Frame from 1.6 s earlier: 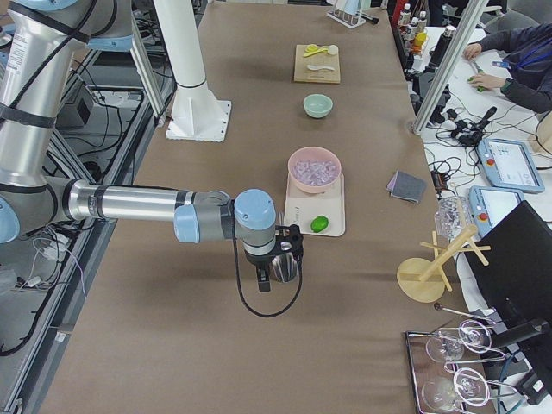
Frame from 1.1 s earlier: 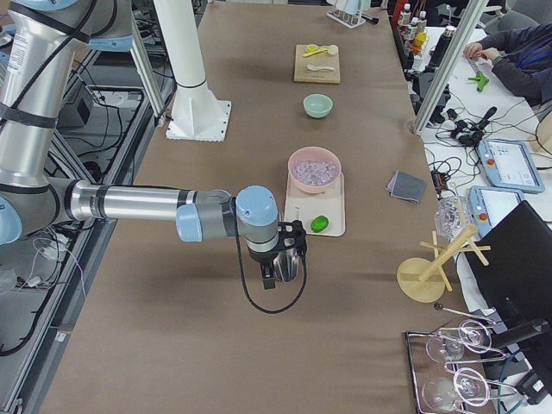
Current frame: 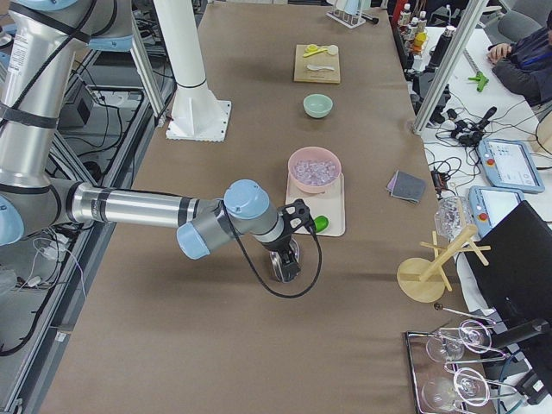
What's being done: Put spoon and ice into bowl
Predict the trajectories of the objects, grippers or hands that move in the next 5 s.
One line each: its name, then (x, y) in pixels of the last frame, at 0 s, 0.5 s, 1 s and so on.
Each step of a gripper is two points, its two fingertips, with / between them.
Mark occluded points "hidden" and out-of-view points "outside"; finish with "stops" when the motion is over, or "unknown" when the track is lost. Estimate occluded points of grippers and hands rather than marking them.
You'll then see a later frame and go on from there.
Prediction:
robot's left gripper: outside outside (325, 1)/(319, 8) (322, 22)/(319, 28) (324, 39)/(323, 46) (323, 53)/(323, 61) (324, 64)/(324, 70) (325, 67)/(325, 69) (327, 67)/(327, 69) (331, 76)/(332, 77) (324, 91)/(326, 92)
robot's right gripper: (285, 240)/(297, 266) (309, 210)/(325, 233) (320, 174)/(334, 196) (319, 158)/(326, 179) (322, 143)/(325, 161) (322, 138)/(324, 155) (321, 138)/(324, 155) (322, 138)/(324, 155) (321, 139)/(324, 155) (324, 137)/(327, 154) (327, 135)/(331, 152)

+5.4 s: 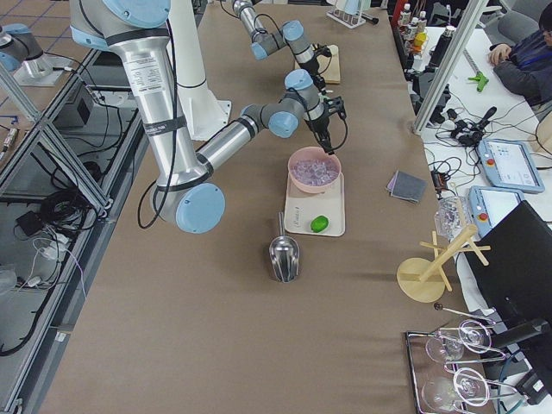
clear ice cube: (323, 179) (323, 179) (323, 179) (323, 179) (323, 179) (323, 179) (324, 166) (325, 150) (327, 134) (324, 122) (320, 112)
robot's left gripper: (321, 94)/(323, 95) (317, 84)/(322, 90) (322, 51)/(321, 61) (324, 44)/(322, 54) (324, 44)/(322, 54) (324, 44)/(322, 54) (324, 44)/(322, 54) (324, 43)/(322, 53) (334, 21)/(329, 31) outside/(329, 5) outside
robot's right gripper: (327, 137)/(331, 154) (327, 139)/(331, 156) (326, 153)/(328, 169) (325, 166)/(325, 181) (325, 174)/(325, 182) (324, 174)/(324, 182) (324, 175)/(324, 180) (327, 163)/(327, 168) (328, 132)/(329, 137) (320, 113)/(321, 117) (319, 106)/(319, 110)

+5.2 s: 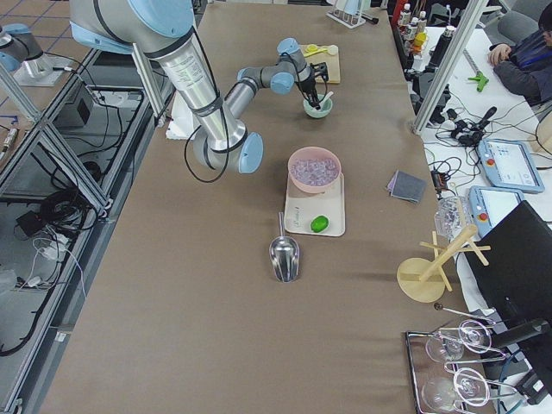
robot's right gripper: (318, 104)/(318, 108) (312, 104)/(312, 108) (310, 105)/(311, 110) (316, 96)/(316, 109) (333, 101)/(334, 117) (335, 114)/(339, 130) (333, 157)/(341, 174) (311, 216)/(320, 239) (275, 256)/(279, 284) (266, 259)/(268, 289) (266, 254)/(268, 284)

